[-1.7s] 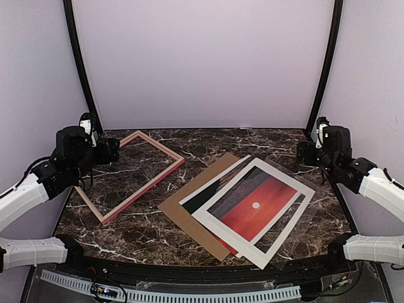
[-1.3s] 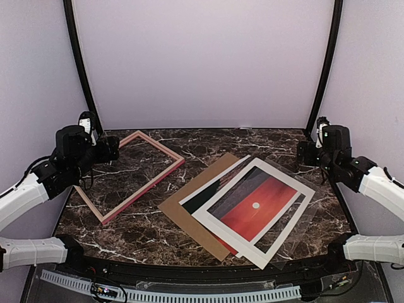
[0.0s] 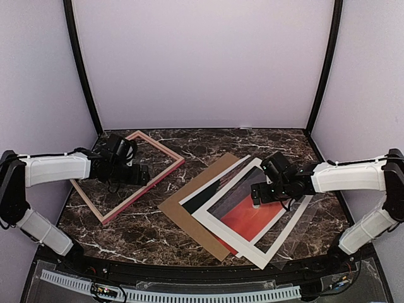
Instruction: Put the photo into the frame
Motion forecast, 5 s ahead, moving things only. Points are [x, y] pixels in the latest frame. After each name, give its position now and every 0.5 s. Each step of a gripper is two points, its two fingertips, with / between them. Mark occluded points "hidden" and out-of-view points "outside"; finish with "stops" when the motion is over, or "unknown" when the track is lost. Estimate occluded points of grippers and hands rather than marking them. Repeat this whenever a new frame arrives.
pink wooden picture frame: [124, 169] [124, 169] [126, 171] [136, 178] [152, 183] stops
brown backing board: [225, 199] [225, 199] [225, 199] [228, 200] [239, 202] stops
red sunset photo: [244, 198] [244, 198] [244, 198] [246, 198] [255, 198] [256, 198] [256, 198] [255, 198] stops
white mat border: [259, 203] [259, 203] [259, 203] [261, 203] [269, 200] [270, 200] [270, 200] [265, 200] [254, 199] [251, 200] [248, 201]
clear plastic sheet: [270, 202] [270, 202] [270, 202] [271, 201] [276, 199] [276, 199] [276, 199] [271, 198] [261, 197] [258, 197] [255, 198]
robot's left gripper: [127, 176]/[150, 178] [131, 188]/[150, 191] [137, 195]/[146, 197] [154, 203]/[163, 204] [181, 204]/[190, 203] [181, 190]/[197, 192] [212, 188]/[226, 194] [227, 206]/[241, 210] [221, 203]/[237, 206] [217, 200]/[233, 204] [219, 203]/[234, 206]
robot's right gripper: [252, 196]/[276, 191] [247, 197]/[271, 193] [247, 199]/[270, 194] [248, 197]/[272, 192] [273, 188]/[296, 189] [304, 187]/[325, 195] [305, 192]/[325, 203] [297, 186]/[314, 195] [284, 177]/[298, 185] [288, 187]/[303, 195] [284, 188]/[297, 196]

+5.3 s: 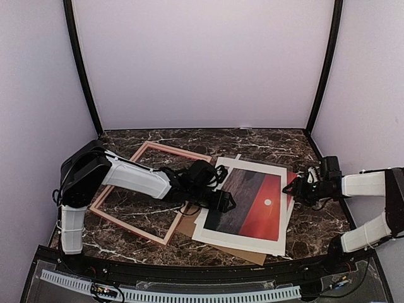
pink wooden picture frame: [154, 183] [154, 183] [154, 183] [154, 183] [154, 183] [154, 183] [155, 184] [166, 189] [176, 194] [177, 196] [175, 198]
brown backing board: [241, 202] [241, 202] [241, 202] [241, 202] [241, 202] [241, 202] [242, 202] [251, 202] [260, 201] stops
red sunset photo: [252, 198] [252, 198] [252, 198] [252, 198] [252, 198] [252, 198] [253, 198] [261, 197] [268, 195] stops
white mat border: [246, 201] [241, 202] [239, 203] [239, 203] [239, 203] [239, 203] [241, 203] [250, 202] [259, 200] stops
clear plastic sheet: [253, 198] [251, 198] [249, 198] [248, 196] [252, 188] [262, 176] [266, 168] [264, 157] [263, 145] [230, 161] [188, 183]
robot's left gripper: [220, 204]/[235, 207] [220, 204]/[235, 207] [220, 204]/[235, 207] [220, 205]/[235, 208] [201, 189]/[218, 194] [168, 204]/[185, 208] [176, 223]/[193, 227] [209, 224]/[225, 228] [203, 215]/[220, 221] [125, 159]/[147, 155] [101, 168]/[122, 161]
robot's right gripper: [283, 190]/[293, 198] [284, 190]/[291, 196] [282, 187]/[286, 192] [277, 191]/[279, 194] [280, 174]/[280, 174] [285, 147]/[286, 147] [285, 143]/[285, 143] [285, 132]/[285, 132] [280, 116]/[280, 116] [220, 115]/[220, 116] [188, 163]/[188, 163]

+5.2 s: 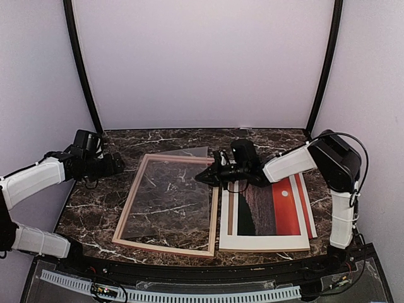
pink wooden picture frame: [174, 198] [174, 198] [178, 199] [186, 202] [189, 203] stops
brown backing board: [262, 201] [262, 201] [265, 201] [271, 200] stops
red sunset photo: [270, 194] [270, 194] [272, 194] [277, 193] stops
white mat border: [261, 200] [261, 200] [264, 200] [270, 199] stops
clear plastic sheet: [173, 191] [176, 195] [180, 196] [186, 194] [189, 194] [189, 196] [189, 198] [190, 198] stops
robot's left gripper: [103, 172]/[124, 165] [119, 192]/[137, 185] [132, 199]/[147, 194] [142, 207]/[156, 202] [138, 201]/[155, 197] [134, 194]/[153, 191] [133, 196]/[152, 193] [133, 197]/[152, 194] [133, 197]/[152, 194] [124, 183]/[144, 179] [122, 181]/[142, 178]
robot's right gripper: [196, 178]/[196, 179] [201, 186]/[201, 186] [203, 187]/[204, 187] [212, 187]/[212, 187] [213, 175]/[213, 175] [215, 186]/[215, 186] [215, 186]/[215, 187] [217, 189]/[217, 189] [216, 189]/[216, 189] [217, 192]/[217, 193] [216, 193]/[218, 195]

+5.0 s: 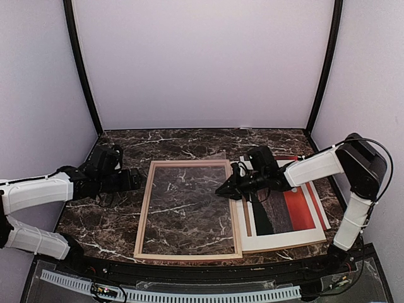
clear plastic sheet: [190, 201] [188, 199] [187, 197] [184, 192] [177, 185] [170, 178] [173, 190] [180, 197] [184, 200] stops
robot's left gripper: [122, 181]/[142, 178] [122, 182]/[143, 179] [123, 182]/[143, 179] [121, 181]/[142, 178] [116, 175]/[138, 172] [104, 169]/[127, 163] [100, 167]/[122, 161] [108, 171]/[130, 166] [112, 172]/[133, 168] stops
robot's right gripper: [216, 193]/[218, 195] [214, 191]/[214, 191] [211, 187]/[211, 187] [210, 179]/[210, 179] [200, 166]/[200, 167] [182, 156]/[183, 157] [189, 172]/[190, 173] [206, 191]/[206, 192] [209, 192]/[209, 192] [211, 195]/[211, 195] [212, 195]/[212, 195]

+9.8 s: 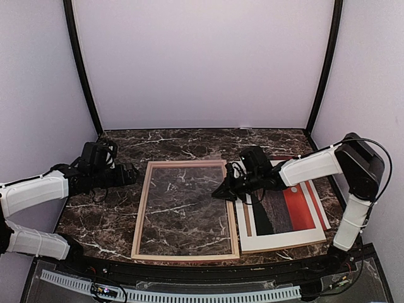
robot's left gripper: [118, 177]/[139, 173] [118, 177]/[139, 173] [118, 177]/[139, 173] [118, 177]/[140, 173] [119, 178]/[140, 174] [119, 178]/[141, 174] [119, 178]/[141, 174] [119, 178]/[140, 174] [120, 178]/[141, 174] [132, 181]/[153, 178] [151, 192]/[173, 191]

